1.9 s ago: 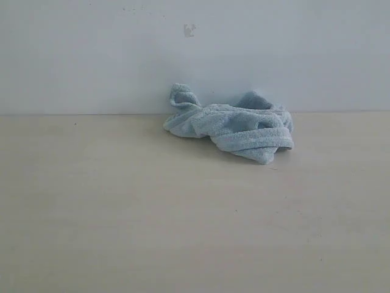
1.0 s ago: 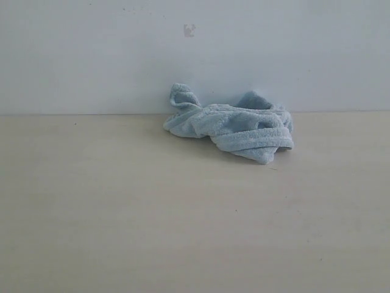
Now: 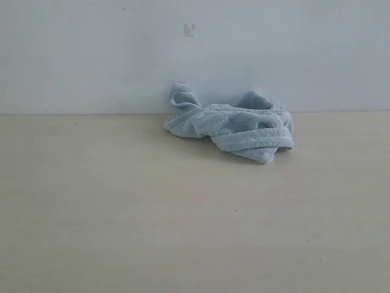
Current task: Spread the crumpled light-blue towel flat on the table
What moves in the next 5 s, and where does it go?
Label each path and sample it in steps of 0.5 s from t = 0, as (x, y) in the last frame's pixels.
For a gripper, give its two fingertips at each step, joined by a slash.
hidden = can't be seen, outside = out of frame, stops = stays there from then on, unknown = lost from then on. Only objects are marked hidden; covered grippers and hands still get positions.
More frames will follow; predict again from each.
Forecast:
robot's right gripper: outside outside (317, 149)/(326, 149) (267, 138)/(290, 149) (282, 138)/(298, 153) (275, 130)/(290, 144) (273, 123)/(288, 136) (277, 136)/(280, 137) (269, 133)/(284, 136) (282, 147)/(293, 131) (286, 159)/(296, 134)

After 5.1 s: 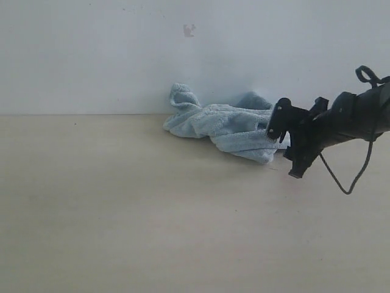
light-blue towel: (232, 125) (232, 125) (230, 126) (252, 134) (300, 166) (305, 161) (297, 164) (296, 163) (297, 162) (293, 166) (290, 170)
robot's left gripper: outside outside outside outside outside outside outside (123, 191)/(137, 192) (215, 197)/(232, 206) (238, 185)/(261, 198) (240, 188)/(264, 202)
robot's right gripper: (285, 157)/(295, 132) (285, 150)/(293, 130) (276, 138)/(276, 137) (295, 115)/(296, 115) (314, 87)/(315, 86) (331, 72)/(332, 71) (332, 71)/(332, 71) (332, 70)/(333, 70) (331, 68)/(331, 67) (321, 79)/(321, 79) (306, 81)/(306, 81)

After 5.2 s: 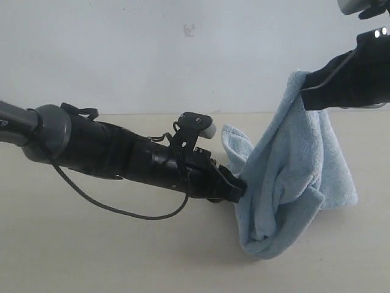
light-blue towel: (288, 172) (283, 165) (235, 171) (192, 168) (296, 220) stops
robot's left gripper: (233, 184)/(248, 192) (222, 160)/(224, 161) (147, 107)/(149, 108) (82, 82)/(84, 84) (63, 97)/(65, 99) (107, 267)/outside outside outside outside outside outside
robot's right gripper: (304, 83)/(304, 83) (311, 81)/(312, 81) (320, 117)/(320, 117) (334, 101)/(334, 101) (372, 90)/(373, 90) (372, 91)/(373, 90) (372, 89)/(373, 89) (372, 88)/(373, 88) (373, 87)/(373, 86) (373, 87)/(373, 86) (372, 90)/(373, 89)

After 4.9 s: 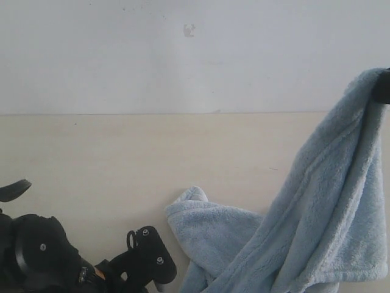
light-blue towel: (297, 221) (291, 223) (250, 231) (210, 230) (198, 240) (193, 242) (187, 244) (185, 244) (184, 244) (184, 242) (185, 241)
robot's left gripper: outside (144, 259)/(145, 262) (79, 209)/(81, 211) (9, 176)/(12, 179) (2, 175)/(5, 178) (2, 175)/(5, 178) (5, 171)/(8, 174) (6, 170)/(9, 172) stops
robot's right gripper: (373, 87)/(373, 86) (371, 97)/(372, 97) (347, 122)/(347, 122) (317, 149)/(317, 149) (270, 178)/(270, 178) (276, 178)/(305, 160) (276, 265)/(301, 235) outside outside/(268, 290) (262, 287)/(263, 285) (310, 215)/(314, 211)

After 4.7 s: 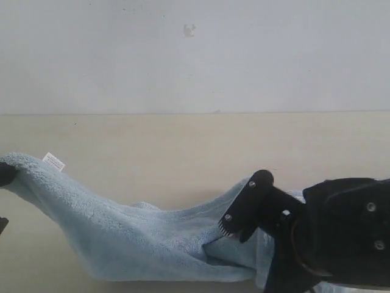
light-blue towel: (185, 239) (185, 241) (185, 242) (185, 242) (185, 242) (186, 249) (208, 250) (163, 261) (151, 271) stops
robot's left gripper: (8, 168)/(11, 171) (9, 169)/(12, 172) (10, 168)/(13, 171) (10, 168)/(13, 171) (10, 168)/(13, 171) (10, 168)/(13, 171) (9, 169)/(12, 171) outside stops
robot's right gripper: (289, 257)/(292, 252) (278, 243)/(285, 237) outside/(273, 253) outside/(265, 259) outside/(260, 282) (267, 247)/(268, 243) outside (265, 205)/(267, 202) (243, 253)/(247, 250) (232, 245)/(245, 234) (238, 212)/(241, 210)

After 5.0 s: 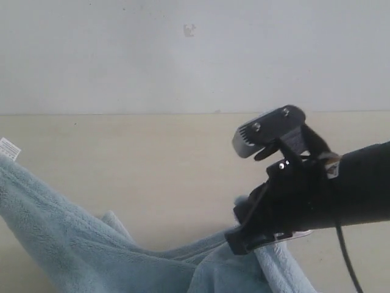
light-blue towel: (152, 269) (176, 262) (195, 255) (195, 257) (195, 261) (193, 270) (192, 275) (191, 260) (187, 234) (185, 220) (185, 222)
robot's left gripper: outside outside outside outside outside outside outside outside outside outside/(26, 101) outside
robot's right gripper: (238, 212)/(241, 210) (353, 162)/(356, 160) outside outside outside outside outside outside (359, 135)/(361, 135) (315, 119)/(342, 110) (334, 101)/(334, 101)

